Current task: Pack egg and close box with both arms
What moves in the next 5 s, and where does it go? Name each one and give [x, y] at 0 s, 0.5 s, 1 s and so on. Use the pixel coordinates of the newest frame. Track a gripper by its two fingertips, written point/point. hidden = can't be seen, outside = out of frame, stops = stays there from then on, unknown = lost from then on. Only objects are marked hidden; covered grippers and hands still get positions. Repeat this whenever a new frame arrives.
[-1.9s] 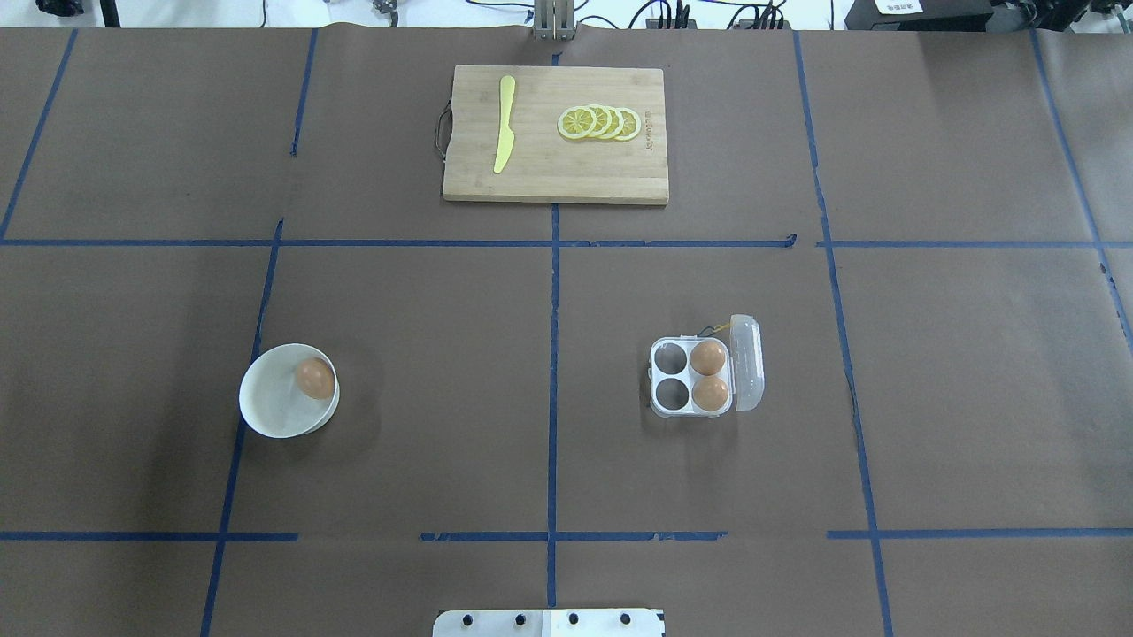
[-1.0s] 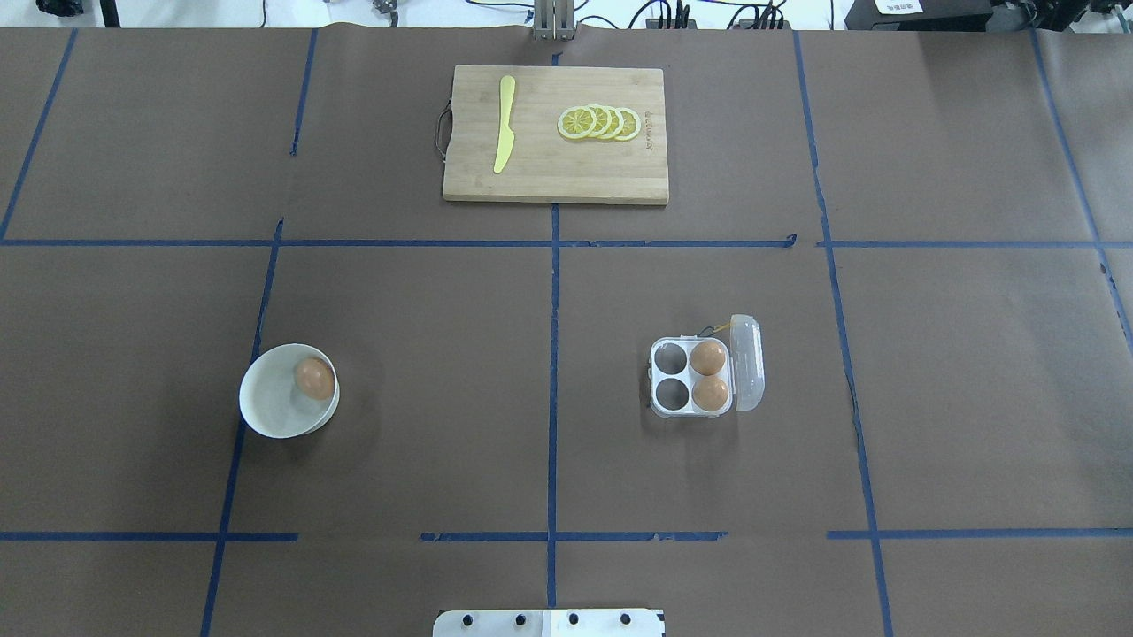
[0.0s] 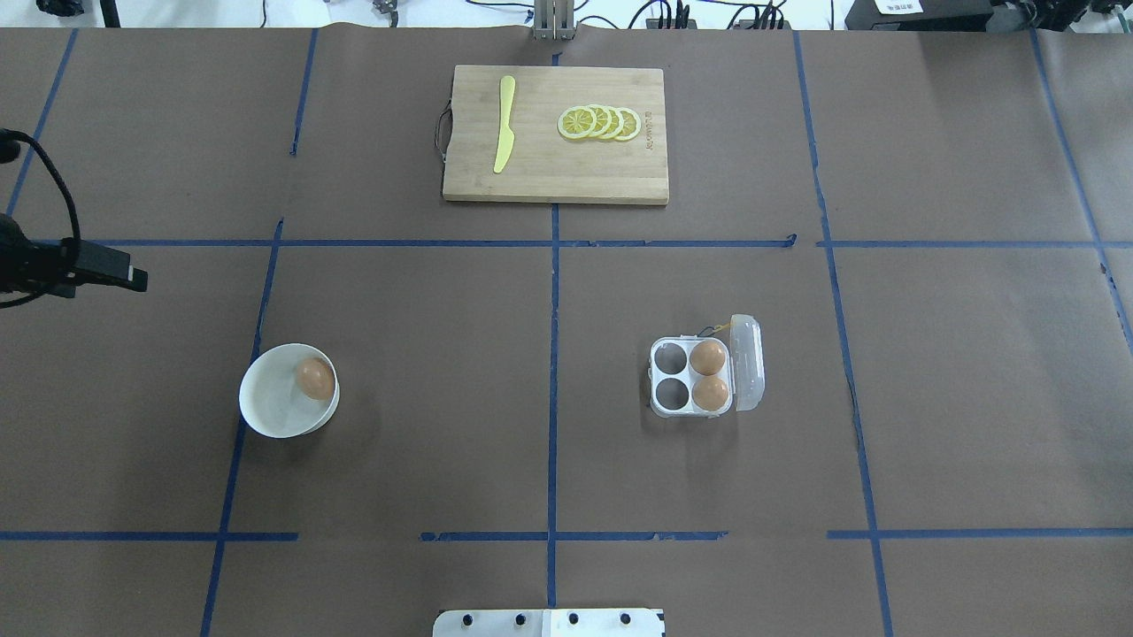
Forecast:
robot's left gripper: [131, 321]/[198, 312] [200, 356]/[262, 347] [243, 363]/[298, 356] [268, 379]/[319, 372] [282, 377]/[331, 370] [280, 379]/[329, 373] [283, 382]/[330, 376] [284, 383]/[331, 377] [289, 382]/[326, 378] [287, 377]/[323, 372] [298, 375]/[335, 371]

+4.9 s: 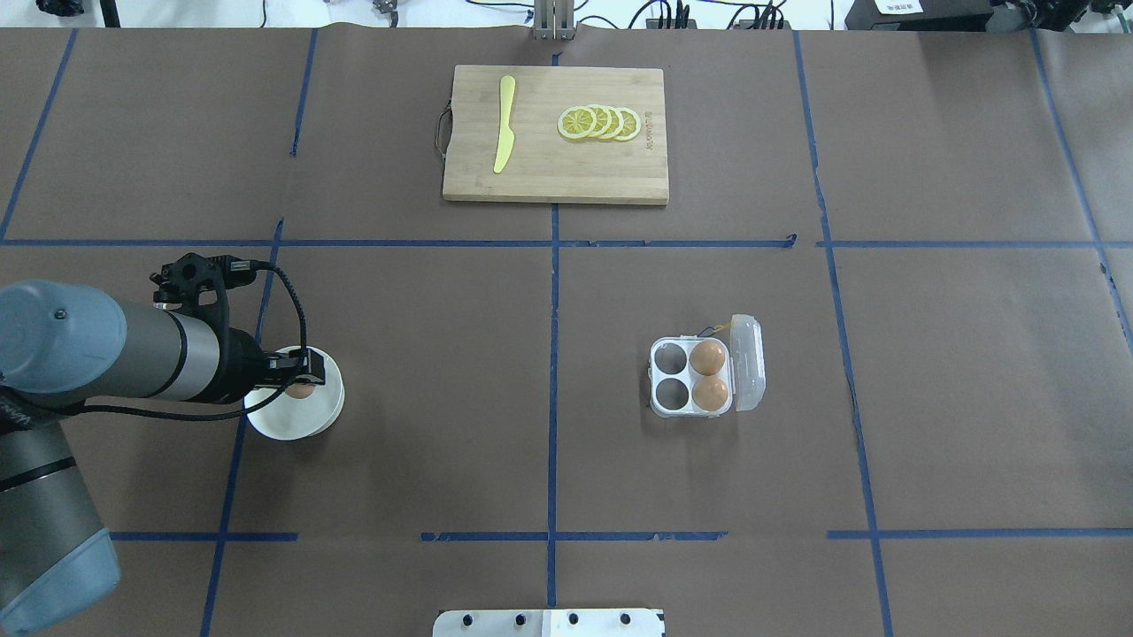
brown egg: [299, 379] [463, 359] [603, 356] [675, 375] [677, 377] [673, 393] stops
robot's left gripper: [287, 379]/[324, 375] [461, 332]/[497, 327] [609, 366]/[645, 363] [667, 383]/[703, 382] [658, 374]/[713, 368] [607, 338]/[673, 327] [483, 292]/[554, 283] [346, 219]/[419, 213] [274, 205]/[348, 207] [195, 193]/[268, 205] [122, 208]/[192, 224]
robot's right gripper: outside outside outside outside outside outside [991, 255]/[1043, 270] [865, 325]/[867, 326] [753, 361]/[753, 361] [636, 360]/[636, 360] [609, 294]/[643, 303]

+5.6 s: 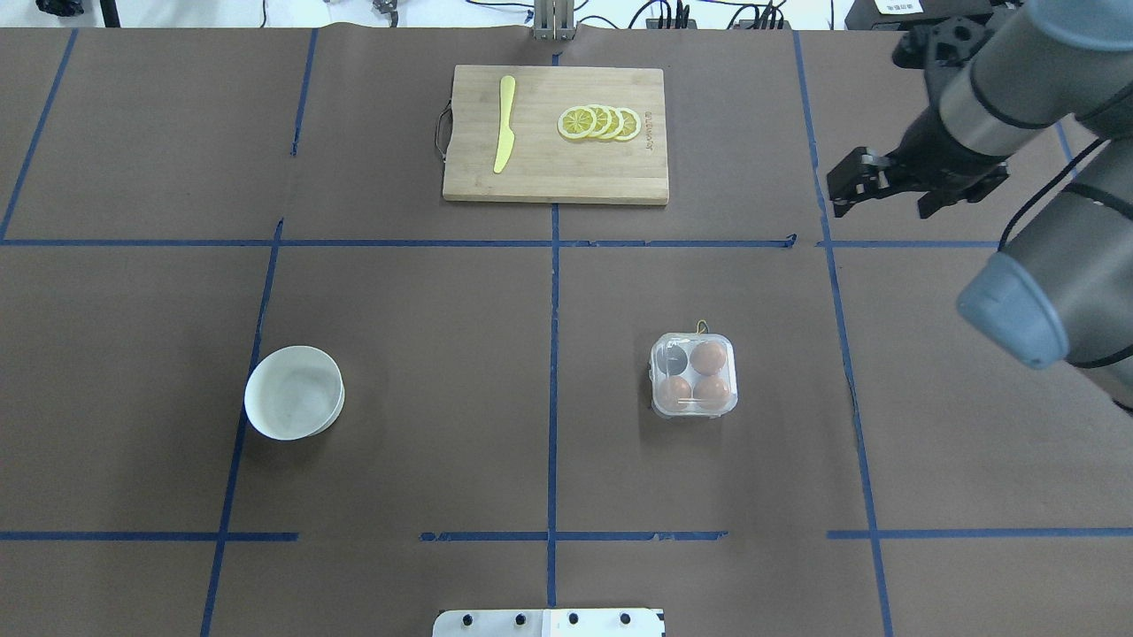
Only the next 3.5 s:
robot's right gripper: [839, 211]/[917, 213] [1120, 222]/outside outside outside stops

